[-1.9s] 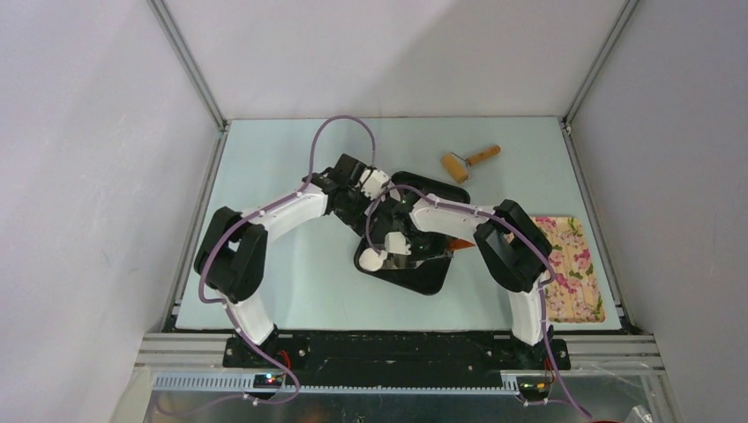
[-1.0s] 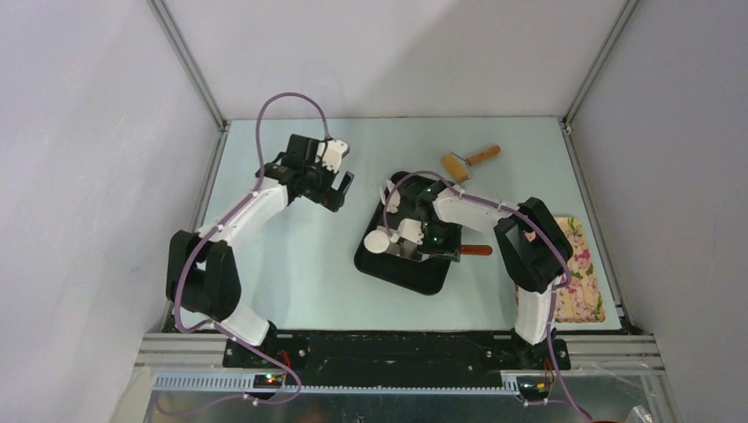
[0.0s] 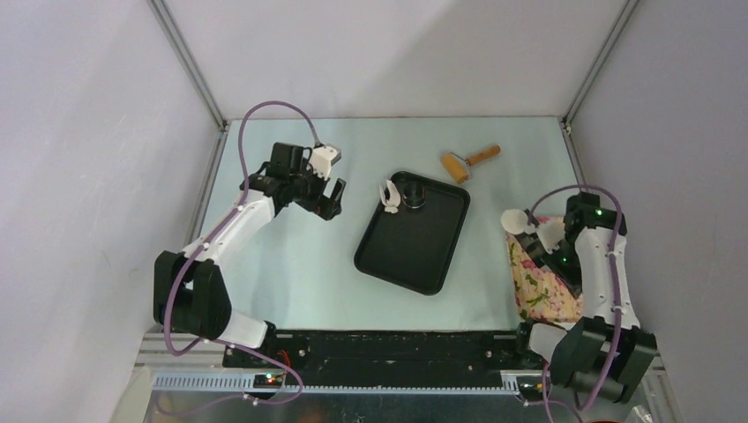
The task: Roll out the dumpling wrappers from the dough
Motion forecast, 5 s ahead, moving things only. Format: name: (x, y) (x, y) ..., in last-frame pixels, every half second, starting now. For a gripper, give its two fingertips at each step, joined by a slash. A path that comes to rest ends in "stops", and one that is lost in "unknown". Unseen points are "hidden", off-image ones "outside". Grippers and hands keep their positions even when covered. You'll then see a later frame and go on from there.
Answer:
round white dough wrapper: (513, 221) (545, 254) hidden hidden (527, 257) (527, 257) hidden (527, 257) stops
metal spatula with wooden handle: (552, 258) (605, 287) (625, 255) (606, 212) (518, 185) (452, 212) (438, 234) (435, 240) stops
robot's left gripper: (315, 195)/(340, 210) (316, 196)/(341, 212) (318, 196)/(342, 212) (319, 194)/(343, 211) (322, 194)/(345, 209) (313, 178)/(337, 192) (309, 181)/(334, 194) (277, 177)/(307, 190) (228, 198)/(267, 206) (228, 207)/(267, 214) (230, 207)/(269, 214)
robot's right gripper: (575, 295)/(582, 290) (635, 311)/(641, 304) (648, 281)/(649, 273) (677, 214)/(678, 205) (520, 205)/(523, 199) (474, 247)/(475, 241) (465, 253)/(467, 243) (470, 247)/(481, 217) (519, 221)/(561, 207) (527, 239)/(571, 233) (502, 252)/(540, 237)

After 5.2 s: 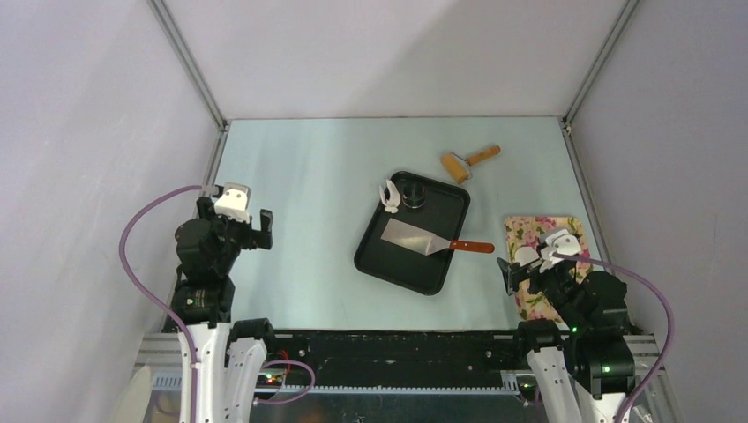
robot's right gripper: (499, 256)/(535, 238) (498, 259)/(533, 239) (498, 256)/(534, 238) (511, 246)/(551, 235) (517, 242)/(557, 235) stops

